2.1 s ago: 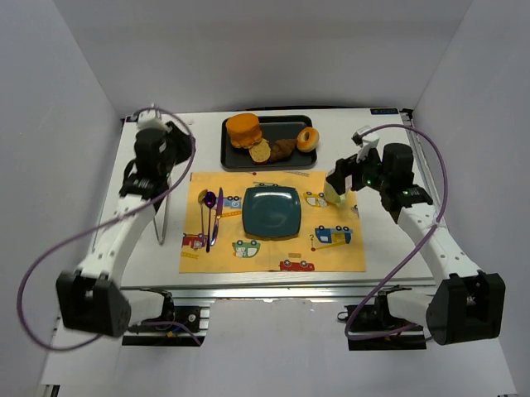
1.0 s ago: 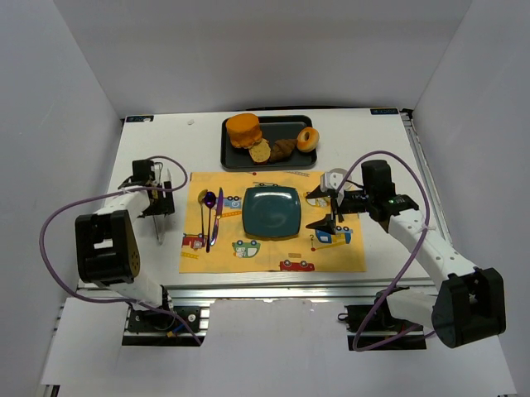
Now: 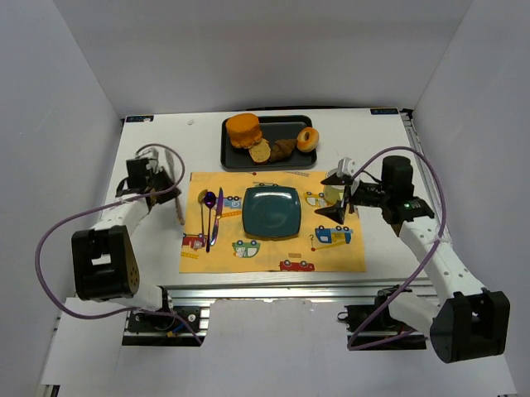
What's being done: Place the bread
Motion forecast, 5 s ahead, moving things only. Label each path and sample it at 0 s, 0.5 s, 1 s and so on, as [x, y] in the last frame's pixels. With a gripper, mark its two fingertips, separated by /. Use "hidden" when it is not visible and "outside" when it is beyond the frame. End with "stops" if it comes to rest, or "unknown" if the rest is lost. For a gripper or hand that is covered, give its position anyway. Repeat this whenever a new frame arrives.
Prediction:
metal tongs: [172, 185] [257, 158] [262, 158] [263, 158] [264, 157] [265, 158] [266, 159] [265, 159] [262, 152] [253, 169] [244, 206]
brown croissant: [282, 150] [282, 150] [282, 150] [282, 150] [282, 150] [282, 150] [282, 150] [282, 147] [282, 139] [276, 150] [274, 186]
robot's left gripper: [178, 192]/[180, 191] [250, 163]/[252, 162] [259, 157]/[269, 159] [255, 163]/[264, 169] [254, 155]/[263, 163] [255, 157]/[265, 166] [257, 160]/[266, 169] [258, 164]/[264, 170] [259, 162]/[265, 167] [256, 149]/[263, 153] [238, 199]/[244, 203]
robot's right gripper: [314, 210]/[320, 182] [324, 196]/[334, 170] [327, 192]/[339, 167] stops

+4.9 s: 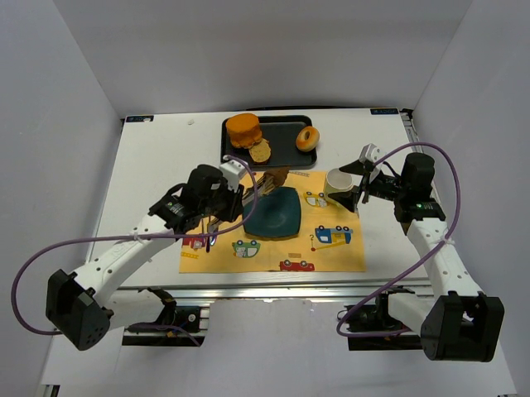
metal tongs: [244, 201] [244, 219] [241, 224] [250, 207] [263, 169] [275, 150] [278, 150] [279, 153] [282, 153] [285, 150] [287, 149]
brown croissant: [274, 179] [274, 203] [276, 208] stops
robot's left gripper: [237, 206]/[243, 209] [237, 223]/[244, 227] [236, 227]/[246, 233] [245, 218]/[247, 219] [270, 166]/[272, 165] [280, 152]/[283, 150] [277, 159]/[284, 153] [276, 163]/[284, 157] [281, 162]/[288, 155] [284, 158]/[290, 151] [287, 156]/[290, 152]

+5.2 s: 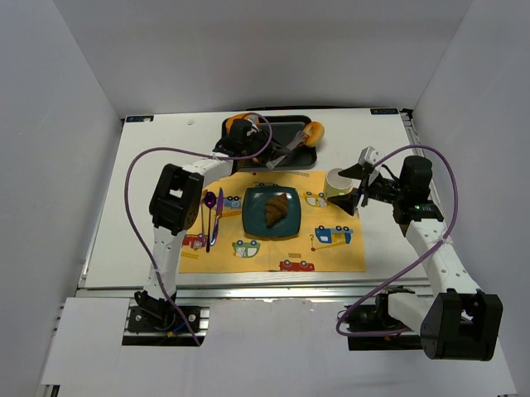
metal tongs: [287, 150] [263, 165] [228, 214] [232, 212] [234, 211] [235, 211] [236, 207] [235, 206] [230, 205] [200, 199] [157, 195]
orange bagel: [313, 134] [292, 149] [259, 198] [267, 196] [271, 197] [271, 198] [271, 198] [268, 198] stops
robot's left gripper: [287, 156]/[290, 152] [263, 163]/[267, 161] [226, 220]/[231, 218] [231, 218]/[235, 217] [233, 218]/[238, 217] [232, 218]/[239, 217] [231, 214]/[241, 212] [227, 214]/[237, 212] [226, 213]/[237, 211] [184, 195]/[184, 195] [157, 208]/[164, 207]
robot's right gripper: [327, 197]/[338, 173] [328, 204]/[337, 179] [327, 206]/[336, 181] [327, 207]/[336, 182] [327, 207]/[336, 182] [327, 207]/[336, 182] [327, 207]/[336, 182] stops

